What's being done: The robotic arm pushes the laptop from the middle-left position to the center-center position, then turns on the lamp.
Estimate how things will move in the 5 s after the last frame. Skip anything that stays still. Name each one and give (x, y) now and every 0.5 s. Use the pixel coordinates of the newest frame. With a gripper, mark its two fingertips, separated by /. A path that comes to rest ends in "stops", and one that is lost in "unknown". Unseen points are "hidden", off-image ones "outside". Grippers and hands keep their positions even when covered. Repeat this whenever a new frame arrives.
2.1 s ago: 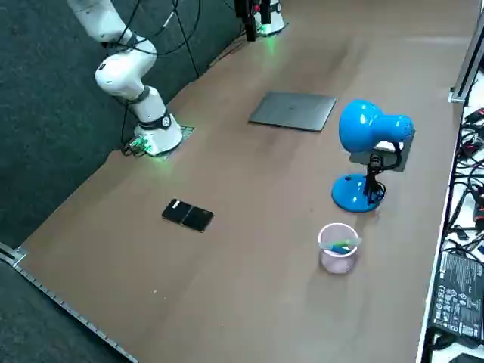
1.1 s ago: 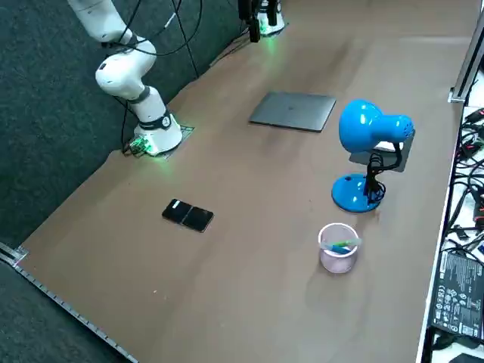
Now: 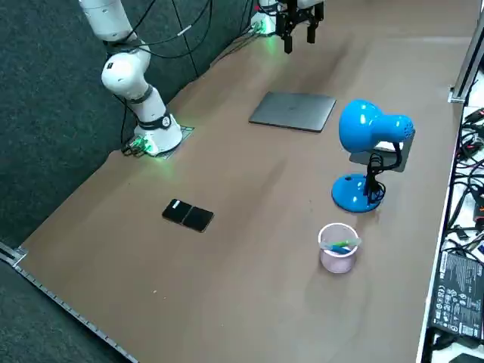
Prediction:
closed gray laptop: (293, 110) (293, 110) (293, 110) (293, 110) (293, 110) (293, 111) (293, 112) (289, 118) (283, 127) (278, 135) (273, 144)
black robot gripper: (288, 53)/(311, 42) (293, 62)/(315, 55) (298, 71)/(320, 69) (303, 80)/(324, 82) (300, 85)/(319, 87) (300, 89)/(318, 91) (299, 94)/(317, 95) (294, 100)/(313, 102) (289, 108)/(308, 111) (284, 116)/(304, 119) (279, 124)/(299, 127)

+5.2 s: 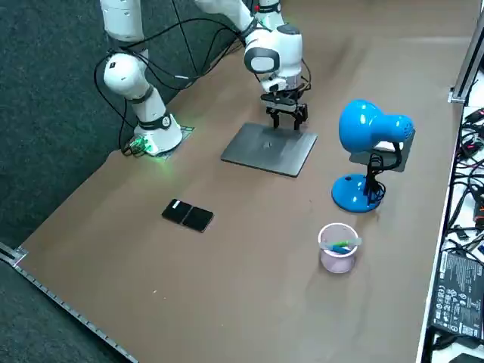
black robot gripper: (276, 128)/(296, 131) (277, 125)/(298, 129) (281, 122)/(303, 125) (302, 115)/(323, 113) (320, 115)/(339, 109) (333, 132)/(348, 123) (341, 146)/(352, 135) (344, 158)/(353, 147) (345, 169)/(352, 160) (346, 174)/(352, 166) (347, 177)/(352, 170)

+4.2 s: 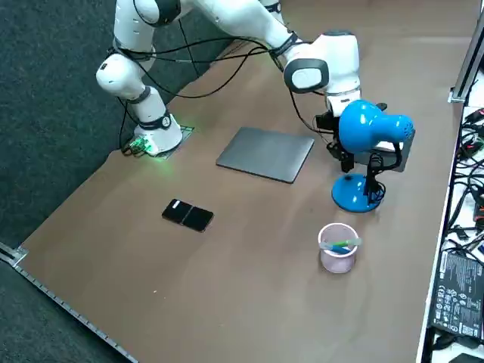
black robot gripper: (346, 172)/(352, 164) (347, 175)/(352, 167) (348, 178)/(352, 171) (349, 175)/(354, 167) (351, 168)/(356, 160) (353, 161)/(358, 153) (350, 139)/(356, 130) (336, 112)/(342, 104) (317, 88)/(324, 79) (295, 65)/(306, 53) (271, 43)/(287, 26)

